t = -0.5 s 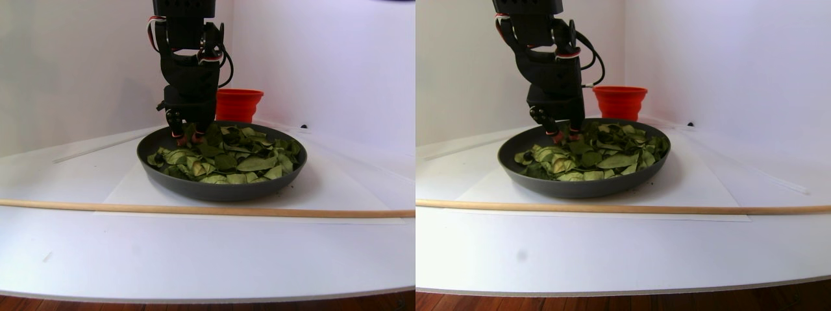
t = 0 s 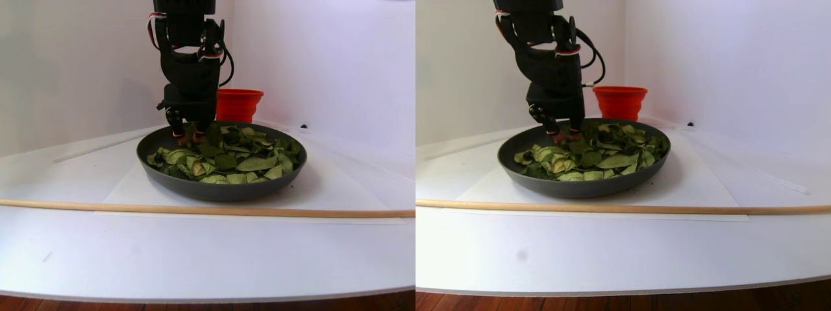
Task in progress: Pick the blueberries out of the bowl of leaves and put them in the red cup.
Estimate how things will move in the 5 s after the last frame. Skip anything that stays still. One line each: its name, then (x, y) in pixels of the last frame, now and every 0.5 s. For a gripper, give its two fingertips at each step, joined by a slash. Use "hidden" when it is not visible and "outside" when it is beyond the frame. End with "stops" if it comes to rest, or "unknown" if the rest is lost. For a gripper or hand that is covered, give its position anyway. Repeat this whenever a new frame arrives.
blueberry: hidden hidden hidden (191, 122) (221, 86) hidden hidden hidden hidden hidden hidden
gripper: (180, 141)/(200, 139) (182, 142)/(199, 139) (183, 142)/(199, 140) (184, 123)/(197, 122) (214, 86)/(227, 84) (226, 88)/(245, 88) (224, 92)/(248, 90) (222, 99)/(250, 96) (225, 118)/(252, 115) (227, 138)/(254, 135) (229, 156)/(256, 153)

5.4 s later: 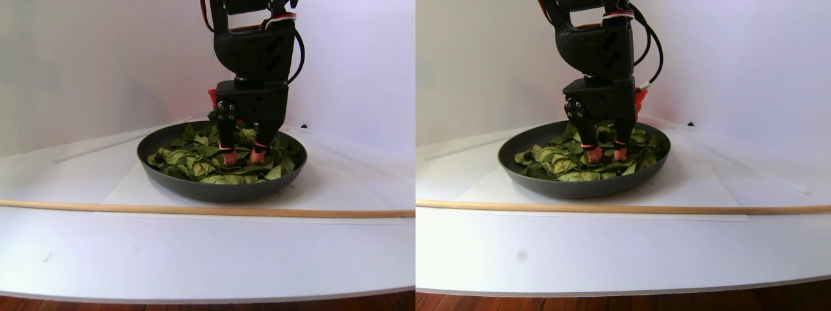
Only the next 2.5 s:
blueberry: (243, 162) (244, 137) (245, 73) (234, 87) hidden hidden
gripper: (231, 165)/(255, 162) (235, 140)/(253, 137) (238, 75)/(252, 71) (227, 87)/(240, 86) (225, 83)/(245, 80) (241, 110)/(267, 106)

